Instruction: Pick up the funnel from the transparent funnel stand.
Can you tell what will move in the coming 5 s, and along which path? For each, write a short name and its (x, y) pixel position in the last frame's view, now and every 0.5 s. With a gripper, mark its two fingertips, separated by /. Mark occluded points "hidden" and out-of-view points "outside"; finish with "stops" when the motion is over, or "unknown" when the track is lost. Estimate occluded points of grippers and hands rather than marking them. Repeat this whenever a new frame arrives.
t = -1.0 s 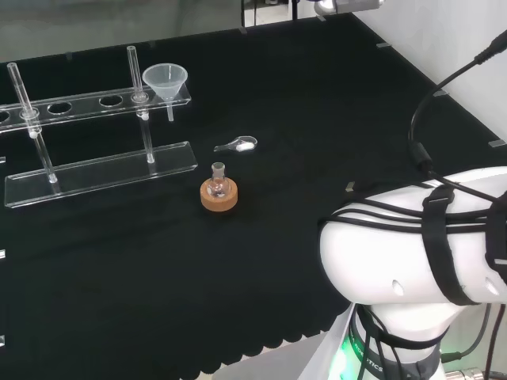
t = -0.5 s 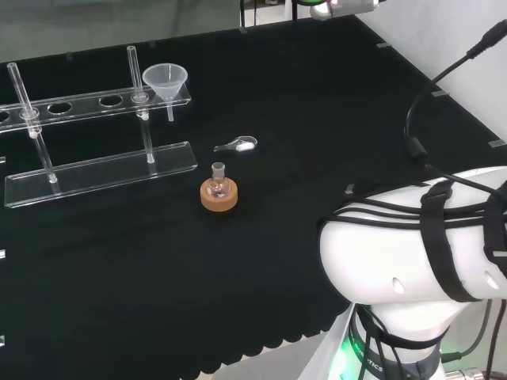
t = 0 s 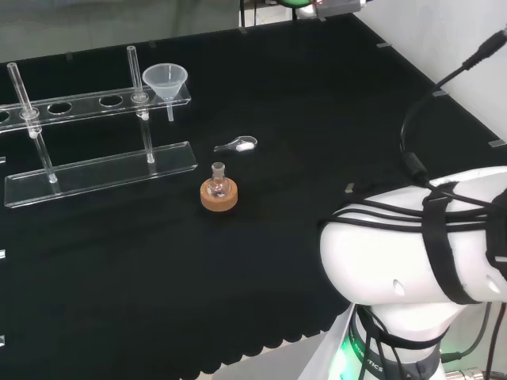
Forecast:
robot gripper: outside outside outside outside (171, 36)/(193, 22) (157, 64)/(180, 45) (149, 83)/(173, 62) (149, 91)/(173, 68) (152, 94)/(174, 70) (155, 96)/(175, 72) (159, 98)/(176, 74)

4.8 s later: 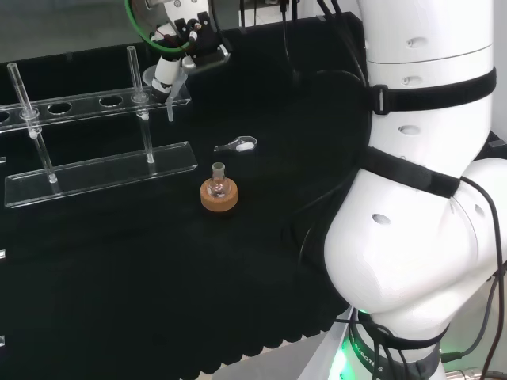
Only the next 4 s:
translucent plastic funnel: (166, 84) (166, 84) (166, 83) (165, 83) (165, 84) (165, 88) (164, 77) (161, 53) (162, 31)
robot gripper: (157, 98)/(175, 74) (161, 99)/(177, 75) (164, 99)/(178, 76) (163, 100)/(175, 77) (160, 101)/(172, 79) (159, 104)/(171, 83) (157, 95)/(170, 73) (154, 76)/(166, 51) (155, 56)/(168, 31)

